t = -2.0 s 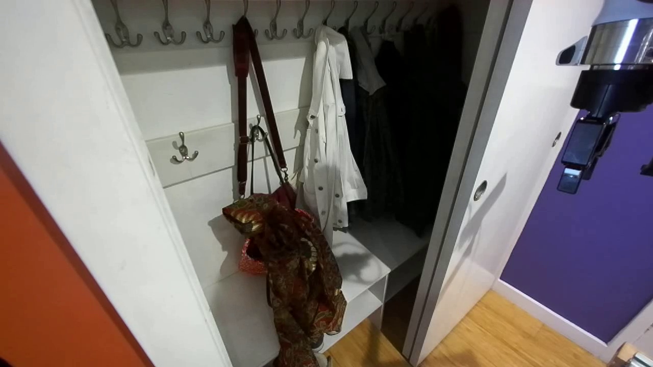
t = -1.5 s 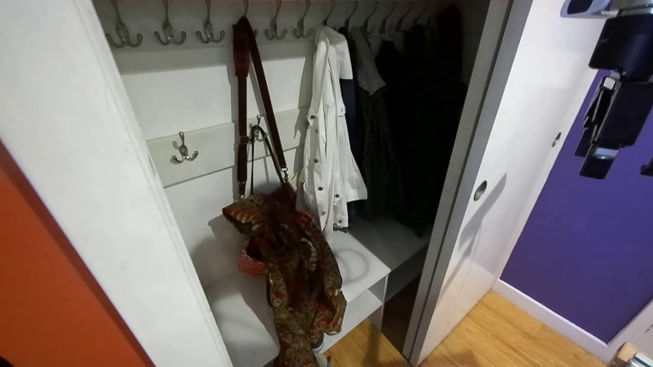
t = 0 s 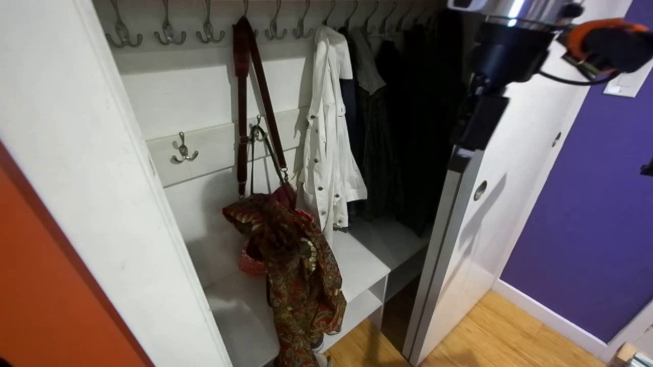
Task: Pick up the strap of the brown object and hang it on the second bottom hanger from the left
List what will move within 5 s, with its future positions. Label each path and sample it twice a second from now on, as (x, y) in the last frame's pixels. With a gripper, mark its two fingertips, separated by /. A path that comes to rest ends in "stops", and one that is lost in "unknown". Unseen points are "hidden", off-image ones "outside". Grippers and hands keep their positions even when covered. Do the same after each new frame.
gripper: (459, 142)/(458, 166) (376, 155)/(363, 178) (343, 160)/(326, 182) (336, 166)/(321, 188) (298, 196)/(295, 219) (313, 204)/(317, 223) (307, 205)/(311, 224) (297, 216)/(294, 235) (290, 226)/(287, 246) (284, 233)/(283, 254) (285, 233)/(284, 254)

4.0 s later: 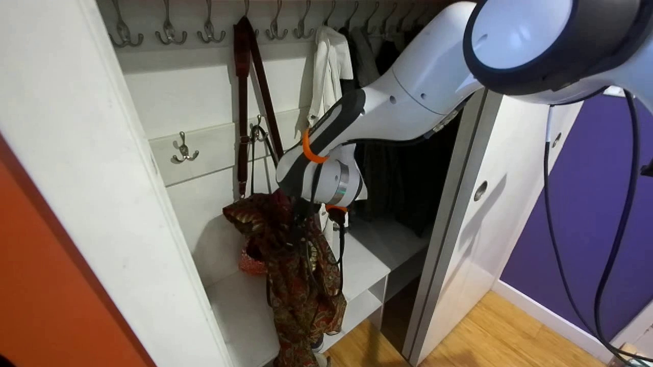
gripper: (290, 226)/(287, 246) (284, 233)/(283, 254) (285, 233)/(284, 254) (286, 234)/(286, 255) (285, 240)/(285, 251) (283, 244)/(283, 245) (273, 217)/(272, 218) (275, 183)/(275, 183) (276, 180)/(275, 180) (274, 150)/(274, 151) (270, 129)/(270, 129)

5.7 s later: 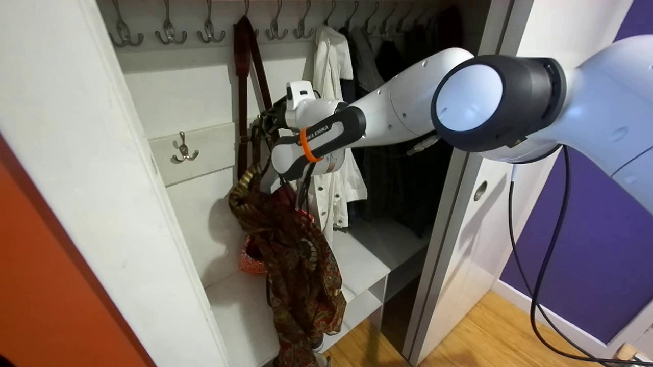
gripper: (264, 113)/(264, 114) (261, 108)/(260, 108) (267, 106)/(267, 106) (261, 107)/(261, 108) (261, 109)/(261, 109) (258, 110)/(257, 111) (259, 107)/(259, 107) (266, 107)/(263, 112) (274, 100)/(268, 118) (276, 100)/(268, 124) (285, 109)/(275, 130)

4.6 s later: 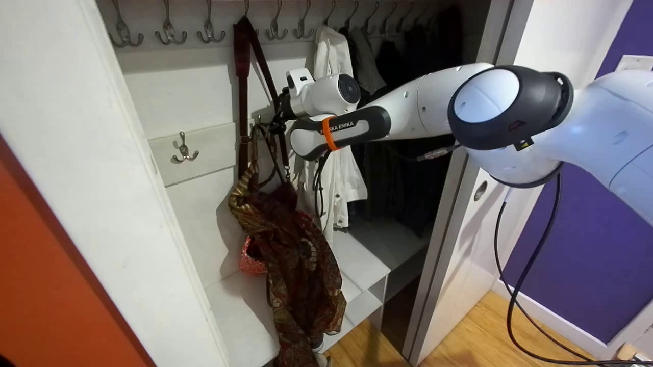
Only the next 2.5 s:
gripper: (275, 102)/(266, 125) (289, 110)/(278, 130) (296, 116)/(282, 132) (303, 123)/(284, 134) (307, 126)/(284, 136) (314, 130)/(289, 139)

